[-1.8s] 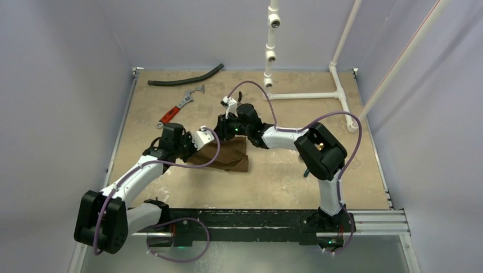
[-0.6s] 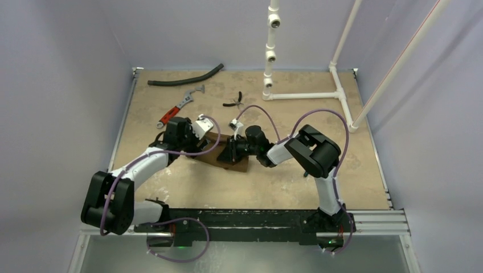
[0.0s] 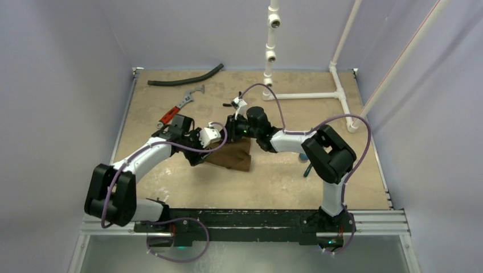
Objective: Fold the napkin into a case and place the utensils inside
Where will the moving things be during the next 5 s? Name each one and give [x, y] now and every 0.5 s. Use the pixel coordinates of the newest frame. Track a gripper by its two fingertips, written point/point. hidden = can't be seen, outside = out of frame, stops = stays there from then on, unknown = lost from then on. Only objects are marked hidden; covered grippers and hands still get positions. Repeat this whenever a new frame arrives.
brown cloth napkin: [225, 152] [232, 155] [230, 168] [230, 168] [231, 167] [234, 156] [237, 146] [238, 144] [242, 145] stops
robot's left gripper: [198, 149]/[204, 161] [201, 139]/[206, 149] [223, 111]/[229, 122] [208, 126]/[213, 140] [207, 164]/[209, 170] [213, 151]/[214, 152] [219, 136]/[219, 138] [216, 132]/[218, 140] [211, 147]/[212, 154] [215, 147]/[216, 152] [214, 148]/[214, 149]
robot's right gripper: [218, 135]/[219, 134] [238, 146]/[240, 146] [233, 173]/[234, 173] [231, 152]/[231, 152] [236, 164]/[237, 164] [230, 169]/[231, 169] [230, 160]/[231, 160] [233, 156]/[233, 156] [236, 161]/[236, 161] stops

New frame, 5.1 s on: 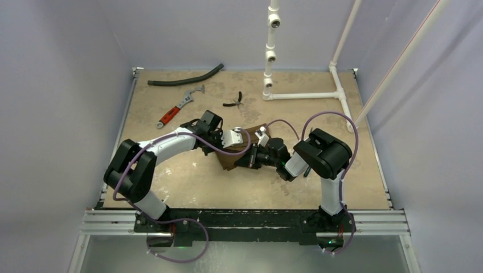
robot's left gripper: [214, 148]/[214, 149] [217, 154]/[217, 154] [213, 159]/[213, 160] [213, 156]/[213, 157] [208, 145]/[206, 165] [218, 151]/[208, 171] [222, 163]/[217, 173] [221, 160]/[218, 168] [226, 164]/[222, 170] [223, 165]/[223, 166] [224, 165]/[223, 166]
robot's right gripper: [234, 163]/[234, 163] [233, 163]/[233, 163] [236, 153]/[237, 153] [241, 136]/[241, 136] [245, 143]/[245, 143] [232, 129]/[233, 128] [233, 137]/[233, 137] [238, 140]/[238, 140] [238, 142]/[238, 142] [238, 142]/[238, 142] [239, 149]/[243, 146]

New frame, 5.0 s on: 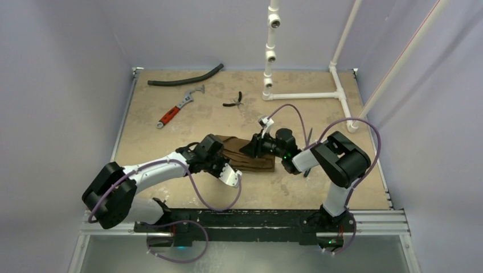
brown cloth napkin: [243, 154] [242, 155] [242, 155] [242, 155] [242, 155] [247, 159] [246, 165] [245, 166] stops
robot's left gripper: [224, 165]/[223, 166] [224, 161]/[214, 181] [225, 161]/[218, 172] [223, 161]/[219, 169] [220, 164]/[220, 165] [222, 168]/[221, 168] [219, 174]/[219, 175] [218, 176]/[217, 176] [215, 174]/[215, 175] [218, 165]/[213, 178] [218, 153]/[211, 175]
robot's right gripper: [239, 149]/[244, 146] [235, 141]/[240, 135] [229, 147]/[231, 144] [229, 154]/[231, 152] [230, 155]/[232, 153] [233, 162]/[237, 157] [233, 183]/[241, 166] [228, 189]/[236, 169] [221, 189]/[229, 169] [227, 189]/[235, 169] [228, 177]/[240, 160]

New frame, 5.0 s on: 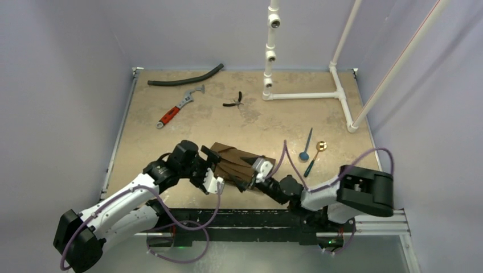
brown cloth napkin: [241, 166] [240, 166] [241, 166] [242, 166] [246, 171] [248, 176] [245, 177] [239, 179] stops
robot's left gripper: [218, 154]/[211, 175] [221, 163]/[210, 178] [223, 163]/[214, 174] [220, 170]/[219, 172] [224, 168]/[224, 169] [224, 171]/[217, 181] [220, 171]/[213, 179] [214, 170]/[202, 182] [216, 170]/[206, 182] [218, 164]/[208, 183] [212, 166]/[203, 189]
robot's right gripper: [228, 173]/[239, 157] [219, 153]/[229, 142] [223, 160]/[229, 153] [224, 162]/[230, 156] [230, 172]/[241, 159] [228, 175]/[237, 159] [222, 164]/[230, 148] [227, 169]/[232, 160] [221, 166]/[228, 156] [225, 153]/[230, 147] [220, 184]/[221, 182]

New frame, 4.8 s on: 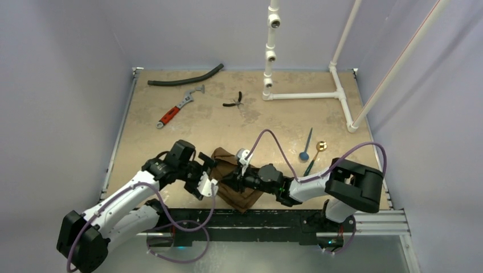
brown cloth napkin: [238, 180] [235, 180] [235, 181] [235, 183] [235, 184] [234, 182] [233, 180] [232, 179] [232, 172] stops
robot's left gripper: [215, 164]/[206, 185] [214, 146]/[214, 167] [218, 148]/[219, 165] [223, 151]/[222, 165] [218, 161]/[217, 164] [213, 159]/[213, 160] [218, 151]/[218, 152] [215, 157]/[214, 158] [211, 163]/[211, 164] stops
robot's right gripper: [220, 179]/[222, 177] [223, 188]/[223, 188] [227, 187]/[227, 187] [222, 195]/[225, 190] [223, 197]/[224, 196] [227, 191]/[227, 191] [229, 182]/[229, 182] [224, 204]/[224, 204] [233, 189]/[233, 189] [240, 184]/[242, 182] [247, 141]/[257, 138]

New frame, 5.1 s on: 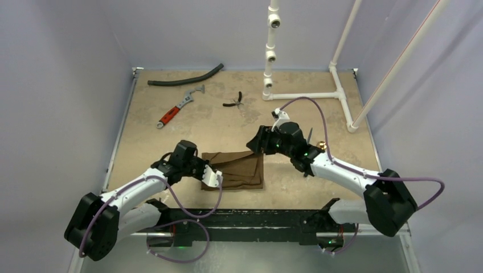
brown cloth napkin: [233, 170] [233, 171] [233, 171] [234, 172] [233, 175] [231, 179] [228, 181] [225, 181] [224, 182] [226, 180] [229, 175]
robot's left gripper: [208, 164]/[208, 165] [208, 166]/[207, 167] [207, 167]/[207, 167] [208, 167]/[207, 168] [207, 167]/[207, 168] [207, 169]/[207, 170] [206, 171]/[206, 171] [205, 168]/[204, 169] [202, 161]/[198, 180] [210, 173]/[198, 192] [217, 160]/[213, 165]
robot's right gripper: [247, 144]/[259, 143] [250, 154]/[259, 156] [251, 150]/[256, 152] [255, 146]/[255, 146] [257, 164]/[257, 164] [252, 178]/[252, 178] [252, 188]/[252, 188] [244, 186]/[244, 186] [247, 184]/[247, 184] [246, 183]/[246, 183] [252, 162]/[252, 162]

